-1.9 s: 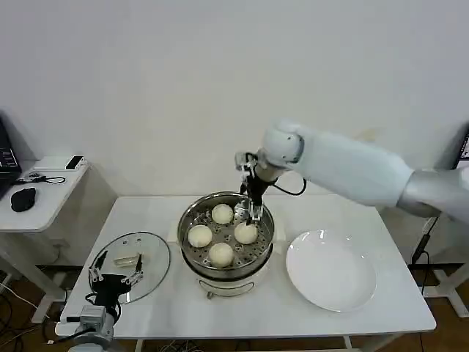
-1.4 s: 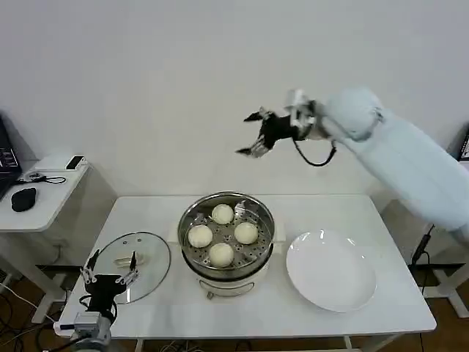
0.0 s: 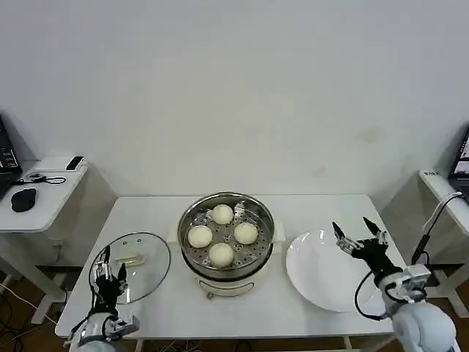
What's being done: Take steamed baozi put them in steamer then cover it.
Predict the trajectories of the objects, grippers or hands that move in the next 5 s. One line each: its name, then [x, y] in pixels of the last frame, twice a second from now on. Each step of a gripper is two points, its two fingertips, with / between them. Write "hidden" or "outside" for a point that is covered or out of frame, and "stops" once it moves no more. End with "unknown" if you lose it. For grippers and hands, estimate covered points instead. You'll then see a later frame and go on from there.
glass lid with white handle: [130, 267] [130, 267] [130, 267] [130, 267] [130, 267] [129, 265] [122, 260] [121, 251] [137, 240] [153, 229] [182, 224]
robot's left gripper: [116, 248]/[129, 262] [123, 246]/[131, 261] [123, 241]/[130, 257] [122, 237]/[131, 252] [126, 246]/[126, 246] [127, 250]/[127, 250] [120, 243]/[120, 243] [103, 227]/[103, 227] [101, 209]/[101, 209] [137, 201]/[137, 201] [183, 202]/[183, 202]
robot's right gripper: [336, 217]/[362, 213] [346, 230]/[373, 227] [352, 238]/[378, 237] [353, 242]/[380, 241] [353, 246]/[379, 245] [354, 250]/[380, 249] [353, 249]/[379, 249] [354, 246]/[380, 246] [355, 245]/[380, 245] stops

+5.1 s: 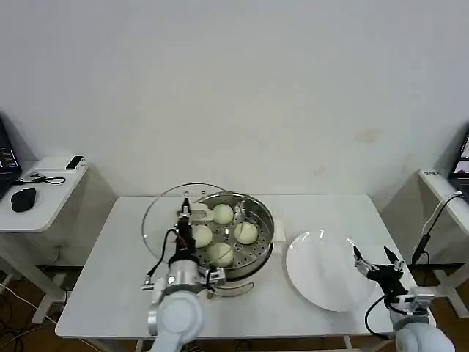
glass lid with white handle: [190, 224] [213, 227] [222, 230] [224, 230] stops
robot's left gripper: [190, 202]/[190, 202] [214, 204]/[214, 204] [223, 207]/[223, 207] [224, 207]/[224, 207] [227, 207]/[227, 207] [227, 208]/[227, 208] [227, 200]/[230, 218] [224, 201]/[229, 220] [203, 198]/[212, 218] [147, 200]/[172, 217] [113, 240]/[142, 249]
robot's right gripper: [358, 243]/[383, 243] [362, 243]/[387, 244] [362, 242]/[388, 243] [364, 243]/[390, 244] [366, 245]/[392, 246] [366, 246]/[392, 247] [367, 246]/[393, 248] [369, 246]/[395, 248] [364, 243]/[390, 244] [348, 237]/[373, 237] [327, 240]/[350, 239]

